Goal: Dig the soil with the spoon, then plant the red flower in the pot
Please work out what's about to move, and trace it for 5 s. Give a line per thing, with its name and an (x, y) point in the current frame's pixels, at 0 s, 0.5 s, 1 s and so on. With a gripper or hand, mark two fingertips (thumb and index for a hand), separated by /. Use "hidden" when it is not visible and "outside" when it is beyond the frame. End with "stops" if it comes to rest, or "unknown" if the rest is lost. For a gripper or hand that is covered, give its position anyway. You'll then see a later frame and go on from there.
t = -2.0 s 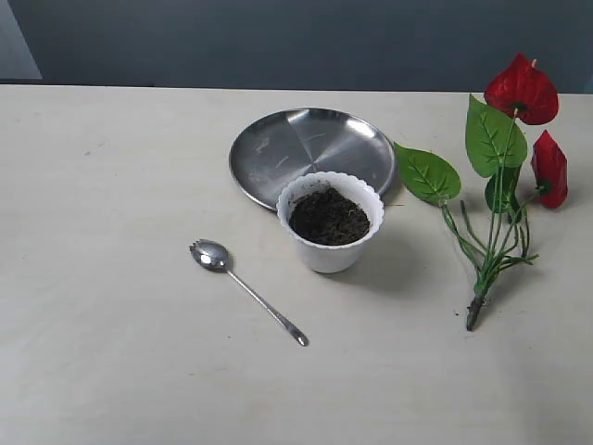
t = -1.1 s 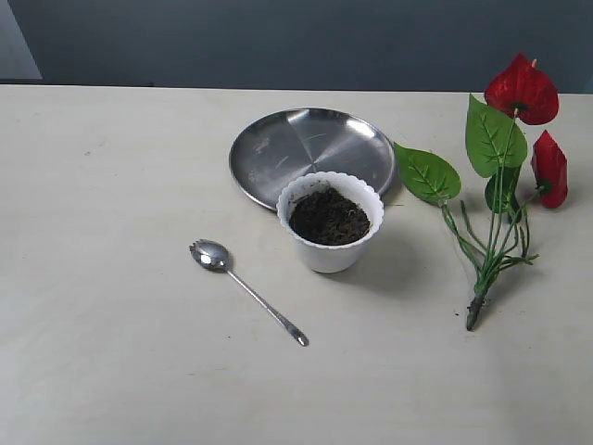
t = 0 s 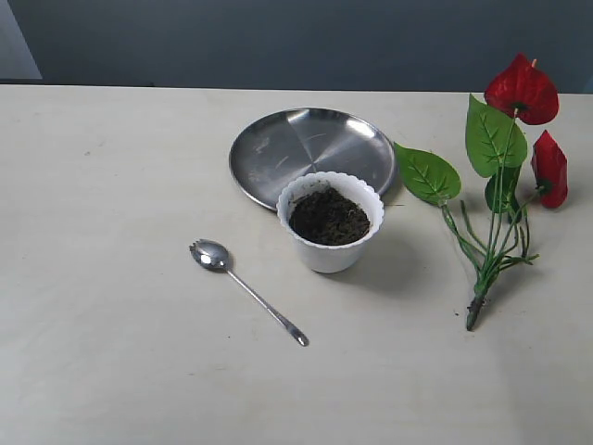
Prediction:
metal spoon: (245, 288) (245, 288) (245, 288) (245, 288) (245, 288) (244, 287) (241, 285) (248, 267) (317, 165) (377, 161) (402, 199)
robot's right gripper: outside outside outside (197, 200)/(198, 200) (201, 285)/(224, 261) (217, 284)/(238, 260) (226, 271)/(228, 269) (171, 266)/(174, 264) (274, 147)/(275, 143) (358, 179)/(358, 175) (376, 225)/(375, 221)

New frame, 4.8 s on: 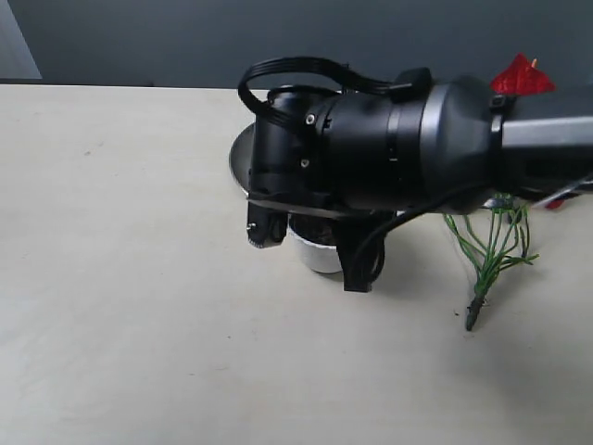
metal spoon: (408, 197) (394, 202) (407, 213) (404, 205) (387, 132) (348, 113) (325, 147) (322, 162) (313, 173) stops
robot's right gripper: (382, 208)/(382, 205) (383, 216)/(383, 213) (385, 229)/(385, 226) (372, 224)/(373, 221) (342, 83)/(344, 80) (332, 107)/(334, 105) (309, 136)/(311, 134) (309, 146)/(310, 144) (308, 152)/(324, 137) (390, 140)/(417, 130) (452, 199)/(488, 197)

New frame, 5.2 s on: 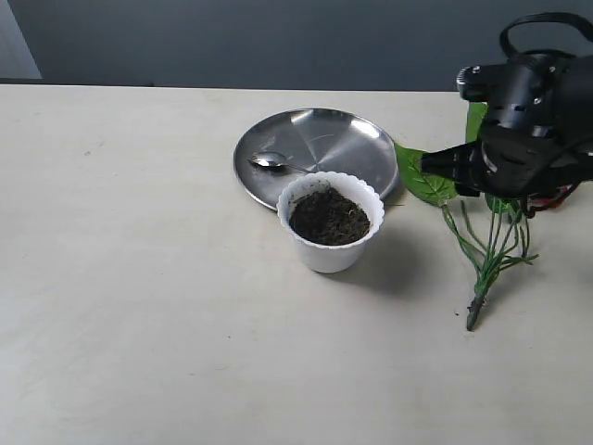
red flower with green leaves: (493, 178) (490, 179) (473, 154) (427, 50) (292, 57) (286, 86) (292, 94) (288, 100) (288, 102) (290, 105) (288, 107)
robot's right gripper: (478, 185)/(528, 187) (466, 213)/(510, 213) (492, 216)/(494, 216) (365, 42)/(367, 41) (293, 77)/(295, 76) (305, 135)/(306, 134) (309, 144)/(311, 143) (302, 171)/(316, 161) (308, 175)/(322, 165) (311, 178)/(325, 168) (309, 183)/(323, 173)

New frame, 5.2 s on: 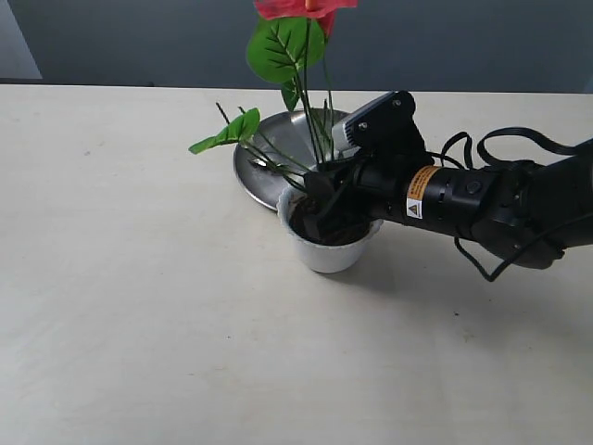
red flower with green leaves: (287, 108) (286, 108) (284, 109) (295, 106) (308, 103) (307, 110) (308, 115) (325, 113) (343, 110) (357, 110) (371, 113)
robot's right gripper: (308, 184)/(322, 175) (308, 187)/(322, 177) (310, 188)/(324, 178) (308, 190)/(323, 180) (302, 197)/(333, 178) (310, 199)/(338, 181) (298, 214)/(326, 191) (307, 212)/(335, 187) (310, 214)/(341, 187) (322, 213)/(353, 183) (333, 217)/(362, 186)

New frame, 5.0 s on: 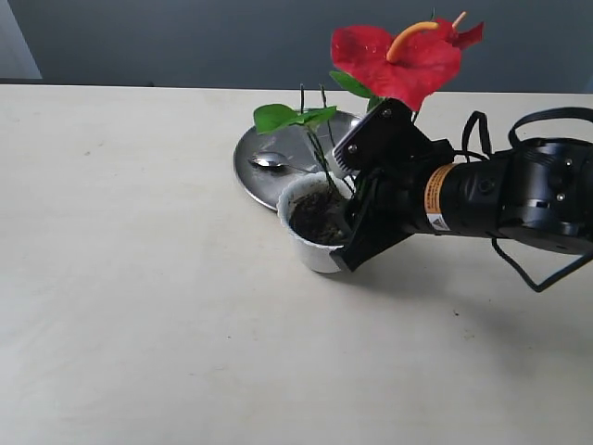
red flower with green leaves: (371, 113) (361, 108) (360, 103) (345, 99) (334, 98) stops
robot's right gripper: (333, 217)/(362, 186) (323, 208)/(354, 181) (325, 188)/(359, 165) (339, 168)/(377, 146) (349, 173)/(388, 152) (404, 187)/(419, 179) (531, 218)/(531, 218) (572, 216)/(572, 216) outside outside outside

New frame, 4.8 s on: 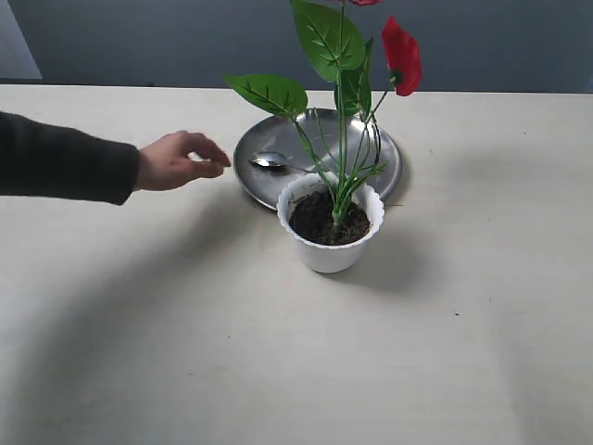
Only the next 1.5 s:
red flower with green leaves: (335, 97) (335, 97) (334, 95) (321, 69)
human hand: (221, 171)/(229, 164) (286, 170)/(286, 145) (337, 151)/(335, 159) (335, 119)/(332, 131)

